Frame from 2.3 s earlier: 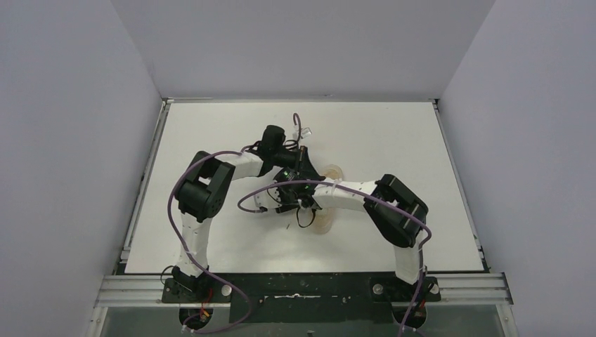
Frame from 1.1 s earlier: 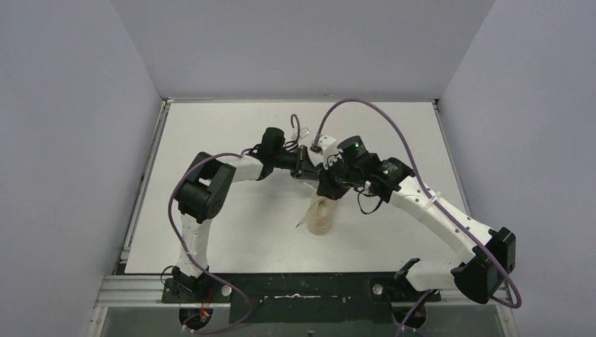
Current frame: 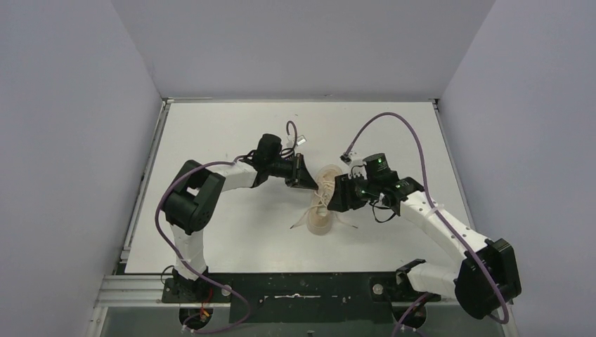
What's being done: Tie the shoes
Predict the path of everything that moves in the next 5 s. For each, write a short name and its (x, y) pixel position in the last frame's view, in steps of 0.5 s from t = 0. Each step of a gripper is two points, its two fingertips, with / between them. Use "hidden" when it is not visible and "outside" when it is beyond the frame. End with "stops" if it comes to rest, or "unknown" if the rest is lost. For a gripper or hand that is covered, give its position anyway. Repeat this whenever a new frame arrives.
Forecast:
robot's left gripper: (318, 187)/(318, 187) (317, 187)/(317, 187) (313, 190)/(313, 190) (310, 208)/(310, 208) (322, 213)/(323, 213) (311, 204)/(311, 204) (313, 206)/(314, 207) (308, 182)/(318, 186) (322, 188)/(327, 189) (326, 193)/(327, 193) (329, 190)/(329, 190)

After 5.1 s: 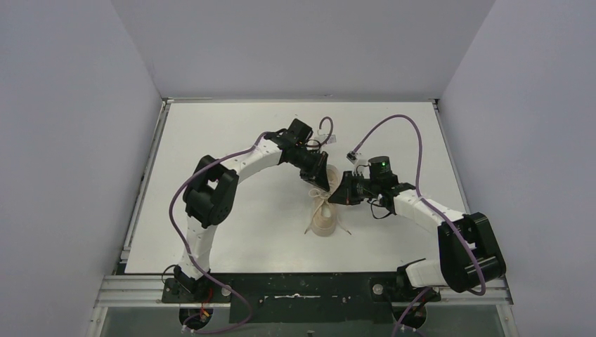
robot's right gripper: (329, 200)/(330, 200) (329, 195)/(330, 195) (329, 195)/(330, 195) (329, 197)/(332, 197) (329, 191)/(335, 191) (327, 193)/(329, 192) (327, 192)/(328, 192) (327, 191)/(328, 191) (326, 191)/(328, 191) (333, 187)/(337, 187) (329, 191)/(332, 191)

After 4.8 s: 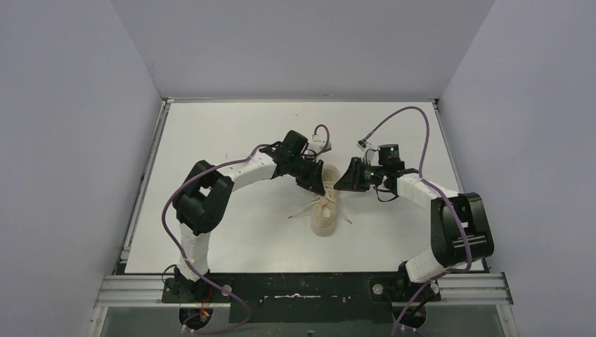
robot's right gripper: (334, 187)/(337, 188) (329, 185)/(331, 186) (328, 185)/(330, 186) (325, 186)/(327, 187) (323, 188)/(325, 189) (329, 186)/(331, 187) (328, 190)/(331, 192) (325, 188)/(328, 189) stops

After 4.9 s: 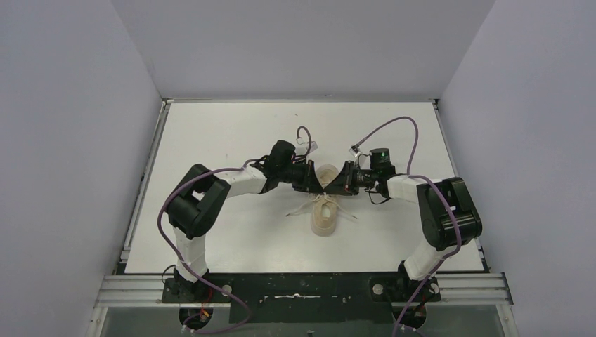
robot's left gripper: (324, 191)/(324, 191) (312, 187)/(318, 189) (312, 188)/(313, 188) (313, 198)/(314, 198) (312, 199)/(312, 199) (311, 200)/(311, 201) (311, 200)/(311, 201) (311, 200)/(312, 200) (312, 201)/(312, 201) (308, 214)/(308, 215) (300, 216)/(300, 217)
robot's right gripper: (324, 190)/(325, 190) (324, 188)/(325, 189) (326, 191)/(327, 192) (330, 196)/(332, 196) (338, 197)/(340, 197) (332, 195)/(339, 197) (336, 191)/(341, 193) (332, 193)/(337, 195) (332, 195)/(333, 196) (339, 190)/(340, 191) (347, 190)/(348, 191)

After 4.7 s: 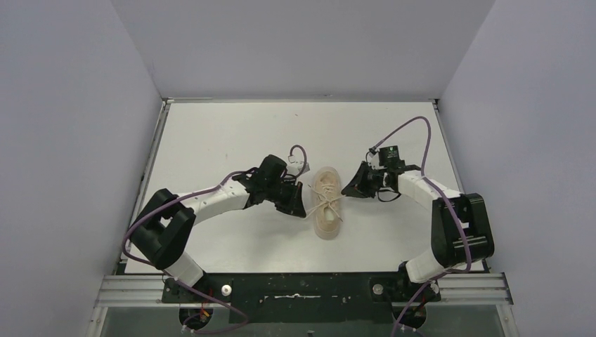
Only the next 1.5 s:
robot's left gripper: (305, 215)/(305, 215) (296, 220)/(296, 220) (293, 221)/(294, 221) (288, 213)/(290, 213)

